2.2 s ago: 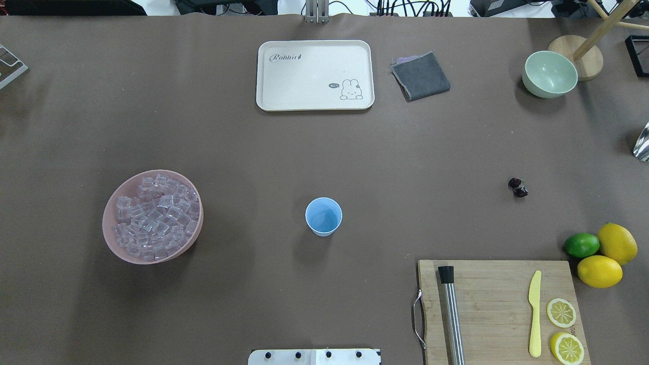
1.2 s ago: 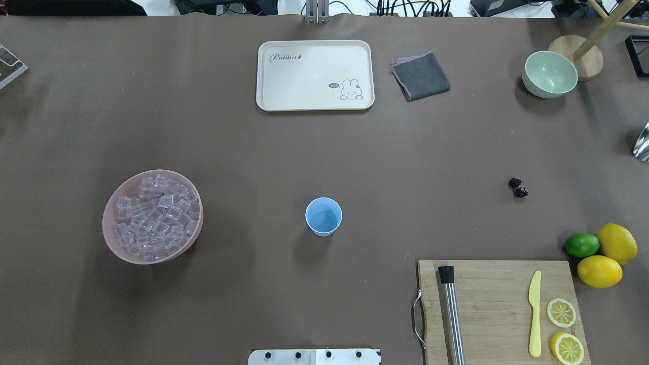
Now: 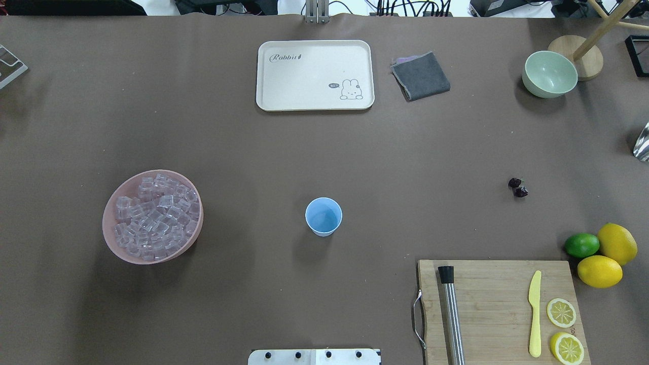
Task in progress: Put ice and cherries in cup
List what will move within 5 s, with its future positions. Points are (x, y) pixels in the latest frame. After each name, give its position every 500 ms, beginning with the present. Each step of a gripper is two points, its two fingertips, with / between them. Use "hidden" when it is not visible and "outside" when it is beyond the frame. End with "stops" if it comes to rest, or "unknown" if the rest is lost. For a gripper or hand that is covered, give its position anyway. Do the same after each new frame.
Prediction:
robot's left gripper: outside outside outside/(12, 156) (98, 168)/(132, 174) (141, 183)/(181, 188) (149, 208)/(189, 217) (141, 215)/(181, 225) (143, 217)/(182, 228) (146, 223)/(184, 234) stops

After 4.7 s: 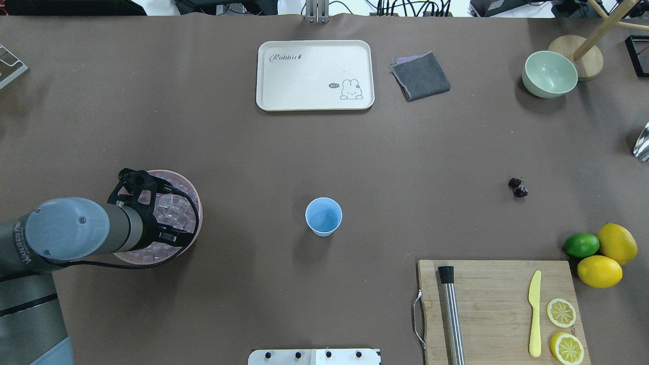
clear ice cube: hidden hidden hidden hidden hidden (182, 234) (185, 225) (189, 216) (193, 207) (255, 196) (306, 196)
robot's left gripper: (146, 224)/(184, 236) (153, 222)/(191, 233) (157, 221)/(195, 233) (158, 222)/(193, 233) (165, 224)/(188, 231) (171, 225)/(183, 229) (171, 223)/(183, 227) (170, 217)/(183, 221) (191, 193)/(203, 196) (251, 184)/(264, 184) (297, 190)/(310, 189)

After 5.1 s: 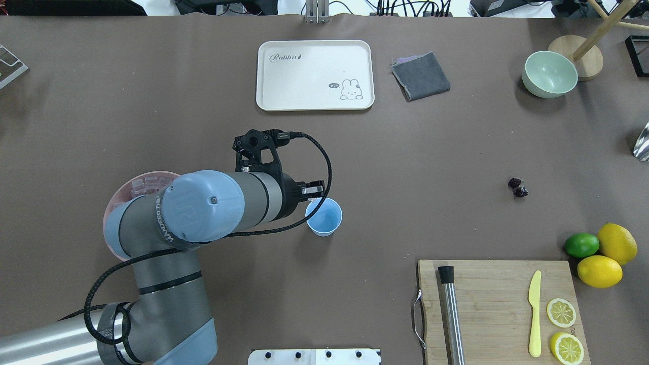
clear ice cube: (315, 197) (322, 212) (322, 222) stops
robot's left gripper: (302, 192)/(315, 190) (311, 203)/(326, 201) (295, 209)/(335, 205) (227, 205)/(271, 209) (164, 189)/(207, 203) (150, 190)/(191, 208) (147, 194)/(184, 212) (149, 198)/(180, 213) (150, 199)/(181, 214) (155, 201)/(178, 212) (161, 203)/(176, 210)

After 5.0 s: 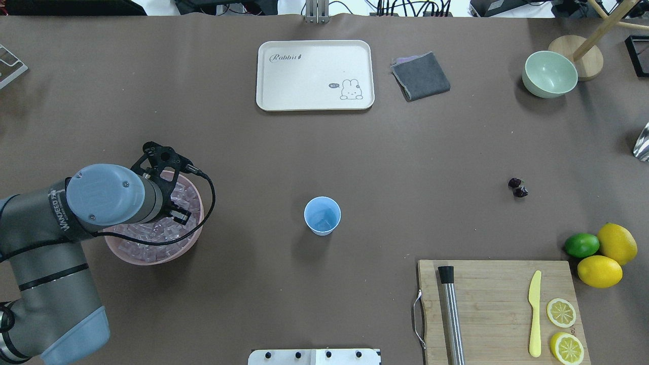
clear ice cube: (184, 219) (184, 217) (196, 212) (246, 199) (295, 197) (326, 206) (336, 213) (326, 214) (319, 216) stops
robot's left gripper: (161, 203)/(175, 210) (162, 202)/(177, 209) (173, 198)/(188, 204) (226, 196)/(242, 198) (285, 199)/(300, 197) (314, 209)/(329, 206) (321, 213)/(336, 210) (312, 212)/(341, 206) (262, 218)/(295, 217) (184, 208)/(218, 215) (164, 190)/(193, 200)

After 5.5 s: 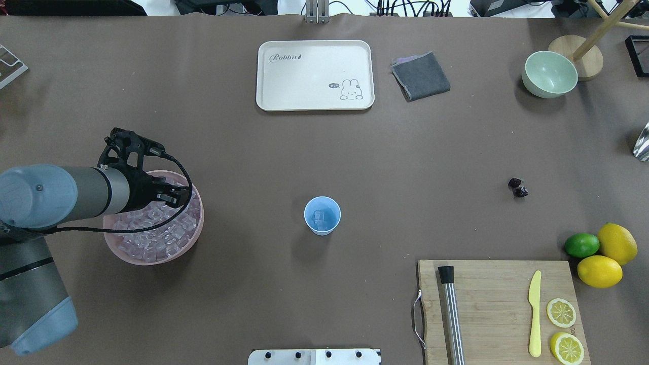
clear ice cube: (177, 200) (177, 200) (177, 200) (177, 200) (177, 200) (178, 198) (178, 195) (219, 184) (283, 188) (325, 206) (328, 218)
robot's left gripper: (166, 182)/(188, 191) (170, 184)/(189, 192) (169, 186)/(188, 193) (170, 186)/(187, 193) (172, 188)/(185, 193) (175, 190)/(183, 194) (174, 190)/(183, 194) (213, 179)/(222, 180) (280, 186)/(289, 186) (317, 204)/(326, 203) (319, 213)/(330, 212)

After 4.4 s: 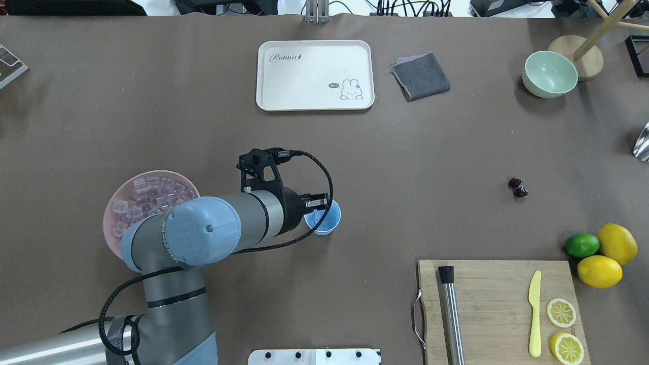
clear ice cube: (323, 203) (328, 217) stops
robot's left gripper: (313, 200)/(323, 199) (320, 213)/(330, 212) (311, 215)/(335, 212) (270, 216)/(308, 214) (149, 193)/(194, 201) outside outside outside outside stops
robot's right gripper: outside outside outside outside outside outside (640, 124)/outside (581, 125)/(620, 119) (533, 148)/(570, 140) (515, 169)/(551, 161) (517, 177)/(549, 170)

